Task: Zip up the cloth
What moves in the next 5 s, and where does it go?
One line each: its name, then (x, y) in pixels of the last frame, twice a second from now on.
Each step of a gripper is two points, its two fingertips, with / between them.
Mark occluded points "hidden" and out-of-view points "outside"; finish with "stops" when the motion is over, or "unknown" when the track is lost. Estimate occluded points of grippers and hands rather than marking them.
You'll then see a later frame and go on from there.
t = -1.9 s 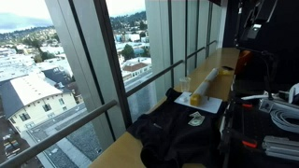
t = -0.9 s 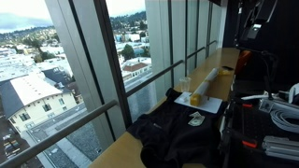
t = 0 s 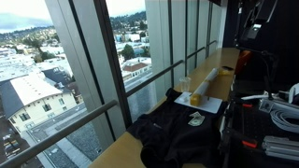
gripper: (244, 40)/(250, 39) (244, 40)/(250, 39) (240, 42)/(245, 42) (228, 57)/(229, 59) (220, 72)/(220, 77) (207, 82)/(205, 88) (197, 90)/(195, 97) (193, 96)/(190, 103) (190, 102)/(188, 109) (190, 105)/(187, 112) (189, 106)/(187, 112)

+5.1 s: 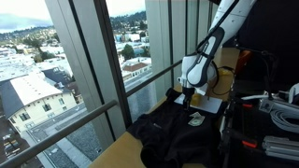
small zipper pull: (187, 112) (187, 112) (188, 112) (185, 115) (180, 119) (176, 125) (178, 133) (175, 135) (172, 140) (168, 143) (164, 146)
gripper: (189, 106)/(186, 112) (187, 109)/(186, 110) (190, 112)/(190, 113) (188, 112)/(188, 112) (182, 114)/(181, 114) (177, 125)/(177, 126) (178, 133)/(178, 134) (174, 134)/(174, 135) (171, 140)/(171, 141) (169, 144)/(169, 145) (163, 144)/(163, 145)

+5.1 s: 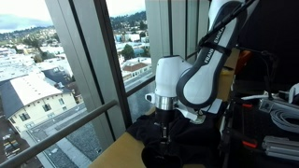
small zipper pull: (164, 146) (161, 157) (157, 162) stops
gripper: (163, 145)/(163, 146) (160, 156)/(160, 157) (157, 159)/(157, 161) (155, 162)/outside (157, 149)/outside (174, 119)/(174, 132) (195, 93)/(195, 101) (213, 74)/(214, 78) (219, 65)/(223, 68) (220, 65)/(224, 67) unknown

